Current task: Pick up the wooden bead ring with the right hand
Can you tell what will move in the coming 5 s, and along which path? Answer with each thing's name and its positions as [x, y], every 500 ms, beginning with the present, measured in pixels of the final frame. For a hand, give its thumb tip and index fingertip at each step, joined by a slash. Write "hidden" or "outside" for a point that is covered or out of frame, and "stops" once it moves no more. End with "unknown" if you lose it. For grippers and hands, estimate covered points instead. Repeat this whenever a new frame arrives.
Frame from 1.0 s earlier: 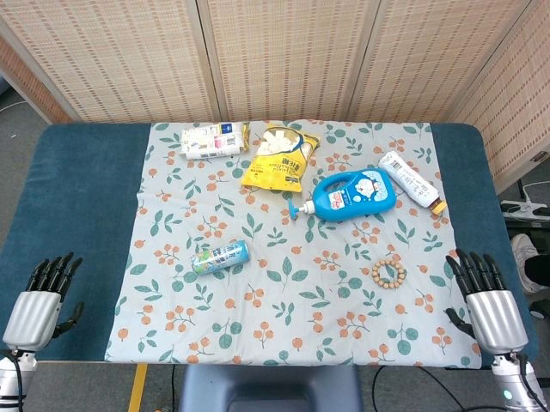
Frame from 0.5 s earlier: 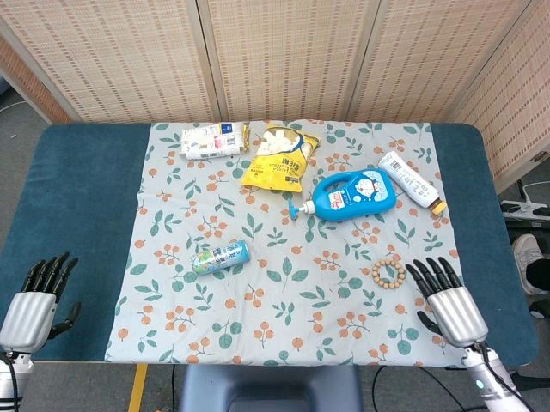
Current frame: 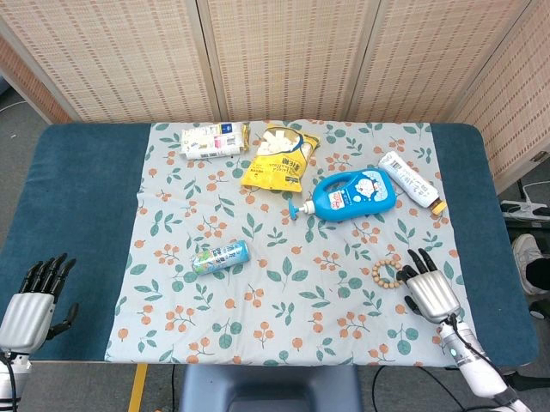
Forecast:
wooden bead ring: [388, 274] [389, 275] [392, 279] [388, 285] [371, 278] [360, 282] [350, 281] [341, 289] [329, 301] stops
right robot hand: [406, 297]/[399, 278] [398, 294]/[390, 278] [394, 294]/[388, 282] [385, 296]/[381, 285] [368, 285]/[364, 277] [355, 281]/[349, 287] [354, 286]/[343, 301] [348, 294]/[336, 312] [337, 303]/[325, 324] stops

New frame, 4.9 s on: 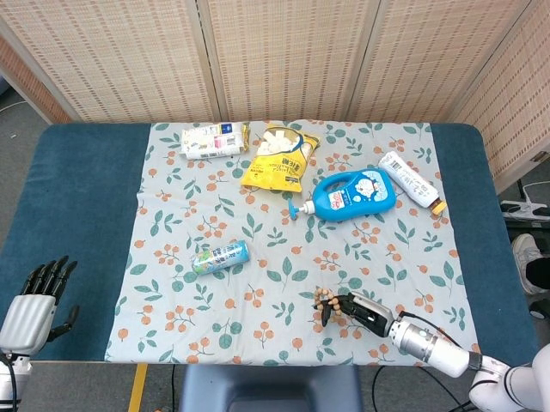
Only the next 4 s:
wooden bead ring: [327, 303] [327, 300] [326, 306] [327, 308] [327, 308] [333, 297] [367, 266] [389, 250] [392, 253]
right robot hand: [336, 305]/[324, 325] [333, 305]/[326, 325] [331, 304]/[323, 327] [330, 311]/[322, 330] [333, 313]/[320, 330] [343, 307]/[326, 317] [376, 281]/[360, 270] [400, 275]/[384, 242] [405, 290]/[389, 244]

